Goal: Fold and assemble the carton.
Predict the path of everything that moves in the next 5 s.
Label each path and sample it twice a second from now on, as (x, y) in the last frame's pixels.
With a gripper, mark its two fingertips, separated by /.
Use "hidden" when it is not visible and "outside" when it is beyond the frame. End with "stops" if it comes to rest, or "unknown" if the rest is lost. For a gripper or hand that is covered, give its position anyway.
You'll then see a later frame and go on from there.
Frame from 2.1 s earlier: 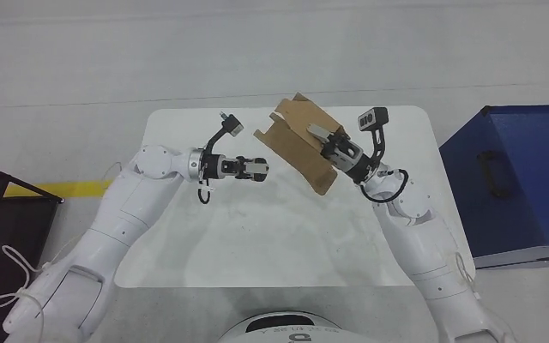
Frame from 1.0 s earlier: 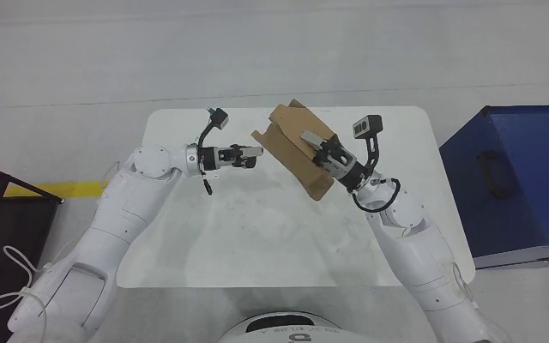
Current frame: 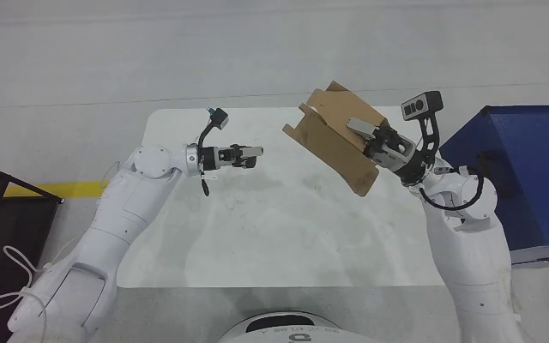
brown cardboard carton: (340, 135) (343, 141) (347, 147) (343, 145) (337, 141) (335, 123) (324, 134) stops
robot's left gripper: (257, 156)/(262, 150) (257, 156)/(262, 150) (257, 156)/(262, 150) (257, 156)/(262, 150) (285, 164)/(272, 162) (305, 136)/(269, 129) (301, 126)/(269, 136) (295, 123)/(268, 133) (297, 121)/(271, 133) (304, 115)/(279, 129) (301, 116)/(278, 139)
robot's right gripper: (346, 119)/(346, 120) (346, 119)/(346, 120) (348, 127)/(347, 128) (366, 112)/(365, 113) (355, 120)/(354, 120) (354, 97)/(353, 97) (337, 110)/(336, 111) stops

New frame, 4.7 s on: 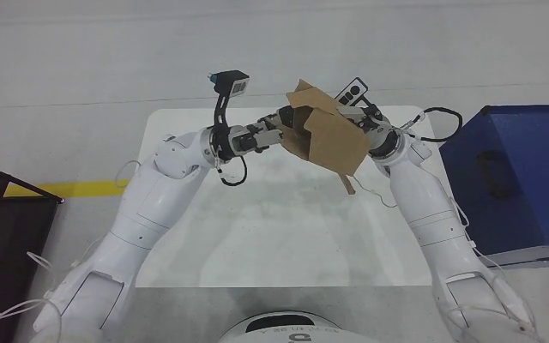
brown cardboard carton: (325, 134) (325, 134) (344, 113) (333, 118) (329, 119) (331, 119) (335, 117) (336, 117) (338, 119) (329, 117) (329, 121)
robot's left gripper: (302, 117)/(278, 138) (301, 117)/(278, 139) (254, 71)/(243, 126) (271, 57)/(277, 100) (276, 60)/(292, 106) (277, 59)/(298, 103) (285, 62)/(309, 103) (289, 65)/(315, 98) (296, 68)/(325, 103) (250, 59)/(270, 88) (252, 57)/(276, 73)
robot's right gripper: (337, 109)/(336, 110) (337, 109)/(336, 110) (360, 86)/(360, 87) (339, 93)/(339, 94) stops

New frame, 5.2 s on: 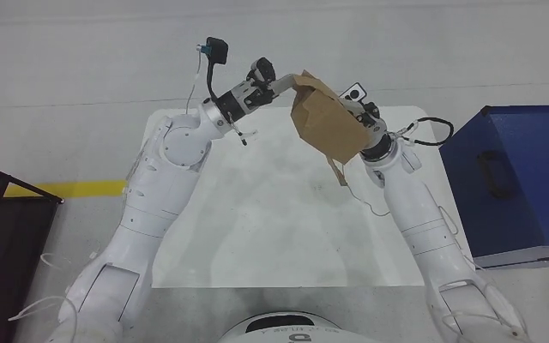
robot's left gripper: (273, 64)/(295, 81) (289, 74)/(311, 97) (268, 67)/(285, 89) (277, 76)/(308, 102) (255, 66)/(274, 89) (272, 62)/(294, 79) (282, 69)/(306, 94) (263, 67)/(287, 91) (285, 74)/(310, 104) (290, 79)/(314, 101) (285, 72)/(308, 97)

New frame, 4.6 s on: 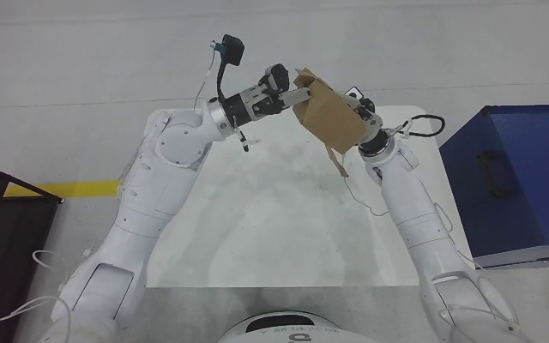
brown cardboard carton: (329, 115) (330, 115) (332, 116) (331, 117) (329, 119) (328, 120) (329, 121) (330, 121) (328, 120) (320, 120) (311, 129)
robot's left gripper: (289, 73)/(309, 96) (286, 73)/(310, 97) (292, 79)/(319, 103) (300, 82)/(328, 110) (266, 67)/(285, 93) (250, 60)/(279, 73) (275, 69)/(306, 90) (279, 72)/(312, 100) (268, 69)/(300, 93) (257, 65)/(282, 91) (266, 58)/(297, 80)
robot's right gripper: (337, 92)/(336, 92) (337, 93)/(337, 93) (339, 94)/(338, 94) (334, 95)/(334, 95) (336, 95)/(335, 95) (334, 96)/(334, 97) (336, 96)/(336, 96) (335, 95)/(334, 96) (334, 94)/(333, 95) (325, 95)/(324, 96) (309, 108)/(309, 109)

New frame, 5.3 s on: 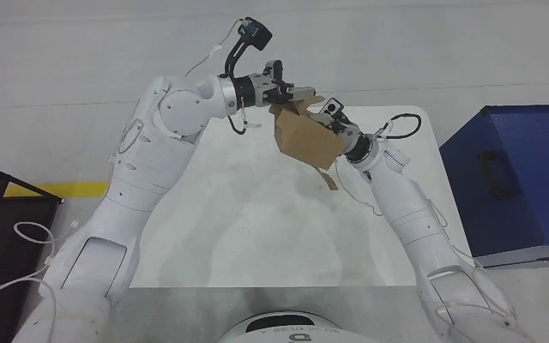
brown cardboard carton: (306, 134) (323, 125) (331, 123) (329, 125) (329, 126) (328, 127) (330, 127) (333, 124) (326, 126) (319, 133) (320, 140)
robot's left gripper: (283, 71)/(315, 96) (262, 52)/(283, 73) (265, 70)/(298, 95) (284, 77)/(317, 108) (288, 73)/(320, 100) (280, 70)/(301, 107) (295, 77)/(319, 112) (280, 74)/(276, 75) (259, 75)/(219, 27) (282, 99)/(237, 32) (298, 112)/(270, 49)
robot's right gripper: (307, 113)/(307, 114) (332, 103)/(332, 104) (338, 102)/(337, 102) (334, 101)/(334, 102) (332, 104)/(331, 104) (333, 104)/(333, 105) (338, 104)/(338, 105) (344, 103)/(343, 104) (338, 105)/(337, 105) (318, 122)/(318, 123) (322, 124)/(322, 125)

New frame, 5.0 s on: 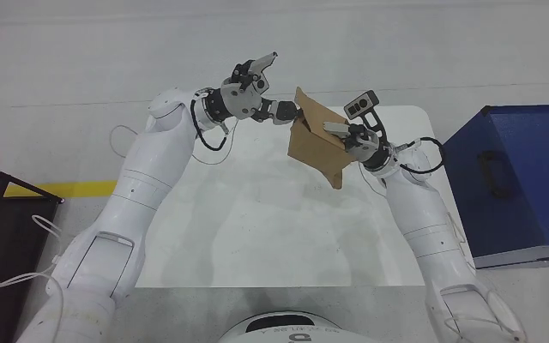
brown cardboard carton: (320, 140) (326, 139) (328, 141) (324, 142) (320, 144) (320, 147) (322, 152) (322, 149) (322, 147) stops
robot's left gripper: (298, 112)/(270, 49) (307, 118)/(281, 46) (307, 118)/(280, 47) (303, 121)/(274, 50) (306, 127)/(283, 56) (282, 115)/(250, 45) (299, 109)/(279, 47) (308, 130)/(300, 72) (311, 125)/(310, 86) (309, 128)/(309, 97) (304, 138)/(306, 112)
robot's right gripper: (322, 124)/(322, 125) (331, 124)/(331, 124) (331, 124)/(331, 124) (327, 124)/(326, 125) (320, 127)/(320, 127) (322, 130)/(322, 130) (324, 136)/(323, 136) (325, 132)/(324, 132) (322, 132)/(322, 132) (324, 129)/(324, 129) (326, 127)/(325, 127)

